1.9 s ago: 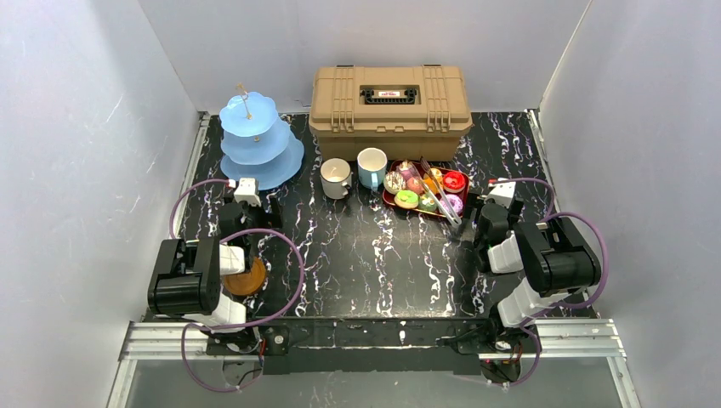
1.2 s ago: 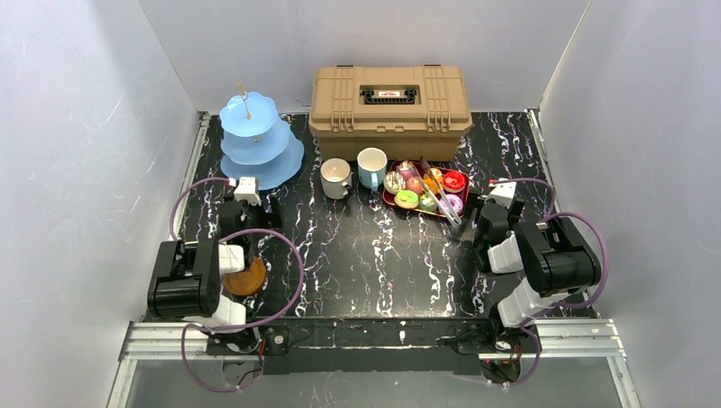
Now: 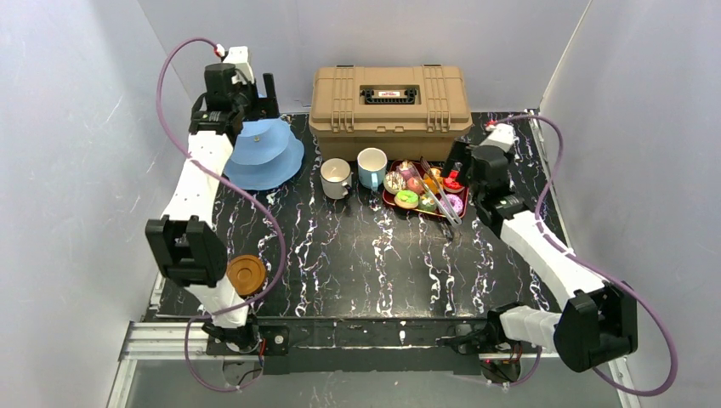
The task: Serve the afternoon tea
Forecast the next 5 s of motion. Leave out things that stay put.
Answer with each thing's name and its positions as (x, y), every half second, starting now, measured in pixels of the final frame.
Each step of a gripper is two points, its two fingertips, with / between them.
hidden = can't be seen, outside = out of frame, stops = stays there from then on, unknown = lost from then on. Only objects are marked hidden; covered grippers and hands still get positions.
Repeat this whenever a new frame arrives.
blue three-tier cake stand: (260, 143) (260, 143) (262, 143) (263, 156) (268, 184) (279, 200) (283, 209) stops
robot's left gripper: (239, 105)/(274, 105) (234, 93)/(260, 92) (244, 89)/(247, 89) (243, 103)/(244, 103) (248, 132)/(250, 132) (258, 146)/(260, 146) (256, 152)/(266, 154) (244, 148)/(281, 155) (242, 132)/(280, 142) (251, 130)/(286, 142) (258, 131)/(289, 144)
robot's right gripper: (448, 160)/(480, 168) (433, 167)/(467, 169) (436, 172)/(470, 173) (436, 172)/(470, 173) (436, 174)/(470, 174) (438, 174)/(472, 174) (438, 181)/(472, 181) (434, 195)/(466, 194) (435, 193)/(462, 192) (430, 201)/(453, 200) (434, 203)/(450, 203)

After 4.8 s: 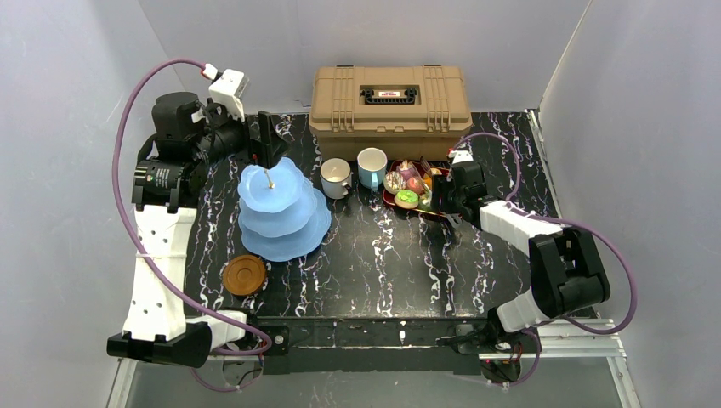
metal serving tongs: (438, 194) (438, 194) (438, 195) (438, 193) (430, 190) (417, 205) (414, 206) (412, 205) (407, 211) (403, 218) (410, 218)
robot's left gripper: (257, 131)/(289, 144) (262, 134)/(291, 147) (264, 137)/(292, 151) (288, 160)/(309, 185) (367, 183)/(366, 221) (407, 189)/(398, 215) (412, 191)/(407, 201) (411, 193)/(408, 199) (411, 194)/(408, 200) (412, 207)/(409, 211) (413, 202)/(409, 208)
robot's right gripper: (432, 203)/(453, 202) (435, 203)/(444, 203) (435, 196)/(444, 195) (437, 199)/(447, 198) (434, 196)/(443, 195) (420, 211)/(428, 210) (414, 214)/(421, 212) (410, 215)/(420, 213) (405, 222)/(415, 220) (403, 231)/(414, 228) (401, 233)/(409, 231)

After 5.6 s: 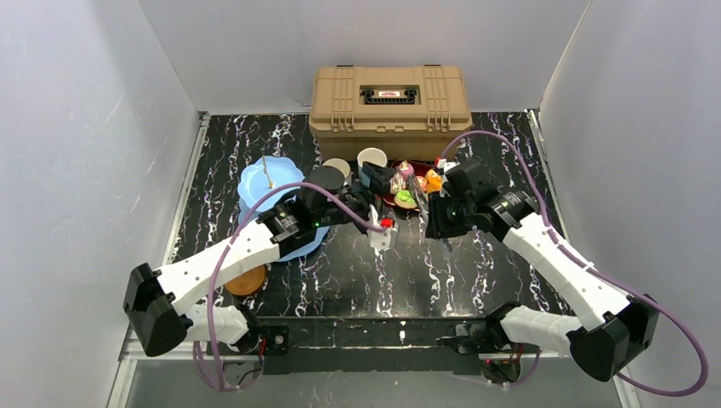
metal serving tongs: (428, 214) (431, 229) (427, 249) (422, 260) (420, 261) (418, 259) (383, 236) (360, 230) (353, 230) stops
robot's left gripper: (397, 171)/(390, 207) (332, 114)/(356, 153) (299, 130)/(330, 157) (293, 132)/(325, 156) (294, 135)/(326, 158) (300, 144)/(328, 172) (322, 192)/(325, 234) (342, 216)/(332, 242) (347, 218)/(340, 228) (344, 222)/(343, 224) (340, 230)/(339, 231)
robot's right gripper: (426, 234)/(436, 232) (445, 237)/(455, 235) (428, 233)/(444, 230) (421, 245)/(443, 241) (417, 267)/(435, 263) (423, 262)/(430, 260) (387, 238)/(393, 236) (363, 229)/(367, 228) (359, 230)/(362, 229) (354, 224)/(364, 219) (341, 243)/(358, 229)

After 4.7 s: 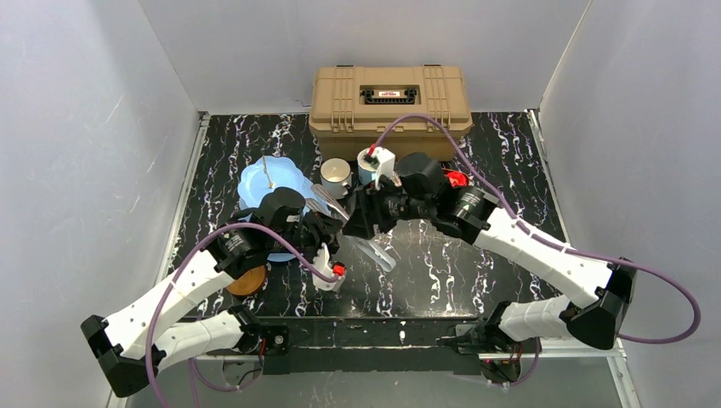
robot's left gripper: (342, 223)/(341, 225) (337, 234)/(335, 236) (337, 241)/(336, 243) (335, 240)/(334, 242) (335, 242)/(333, 243) (335, 243)/(334, 245) (338, 241)/(337, 242) (340, 238)/(339, 240) (339, 240)/(338, 242) stops
robot's right gripper: (343, 230)/(357, 220) (339, 245)/(357, 229) (344, 248)/(366, 226) (345, 249)/(361, 232) (345, 246)/(365, 225) (349, 241)/(365, 226) (354, 235)/(358, 231) (369, 220)/(371, 219) (375, 218)/(377, 217) (373, 223)/(375, 222) (374, 231)/(376, 230)

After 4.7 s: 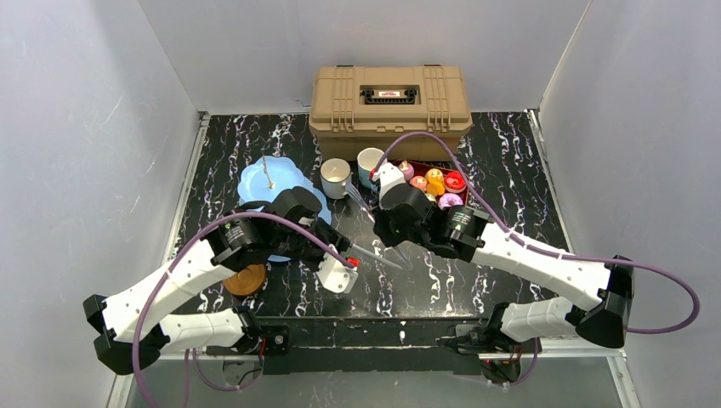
metal serving tongs: (367, 231) (365, 234) (363, 237) (362, 237) (363, 235) (361, 235) (361, 235) (361, 236) (364, 231) (391, 218) (416, 211)
robot's left gripper: (343, 238)/(336, 250) (339, 239)/(336, 244) (334, 245)/(333, 246) (335, 245)/(334, 246) (340, 244)/(340, 246) (340, 253)/(340, 255) (343, 252)/(342, 254) (346, 249)/(345, 251) (354, 217)/(350, 239) (346, 187)/(347, 217) (332, 174)/(340, 206)
robot's right gripper: (375, 228)/(377, 227) (373, 236)/(375, 235) (365, 244)/(374, 237) (356, 254)/(382, 229) (371, 265)/(393, 235) (370, 270)/(390, 238) (365, 271)/(384, 239) (362, 262)/(376, 240) (370, 264)/(385, 247) (398, 242)/(415, 235) (411, 227)/(426, 225)

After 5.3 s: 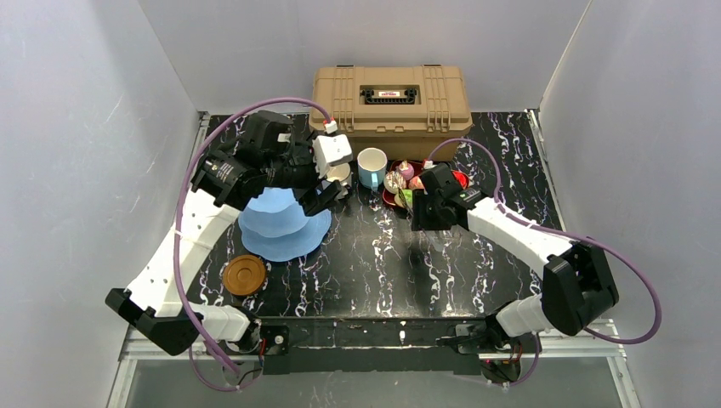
metal serving tongs: (421, 214) (419, 219) (419, 224) (428, 221) (441, 213) (442, 219) (442, 222) (440, 223) (441, 211) (434, 205) (427, 205)
robot's left gripper: (329, 171)/(338, 202) (328, 170)/(338, 201) (329, 171)/(339, 201) (329, 171)/(339, 200) (332, 164)/(343, 192) (332, 167)/(342, 194) (333, 168)/(344, 195) (334, 170)/(344, 197) (339, 185)/(344, 212) (390, 210)/(379, 236) (422, 197)/(412, 211)
robot's right gripper: (413, 228)/(428, 227) (411, 232)/(426, 231) (409, 236)/(424, 236) (418, 229)/(432, 230) (433, 222)/(448, 226) (432, 228)/(447, 231) (433, 233)/(448, 237) (431, 234)/(446, 237) (433, 219)/(448, 221) (423, 213)/(437, 217) (413, 218)/(425, 222)

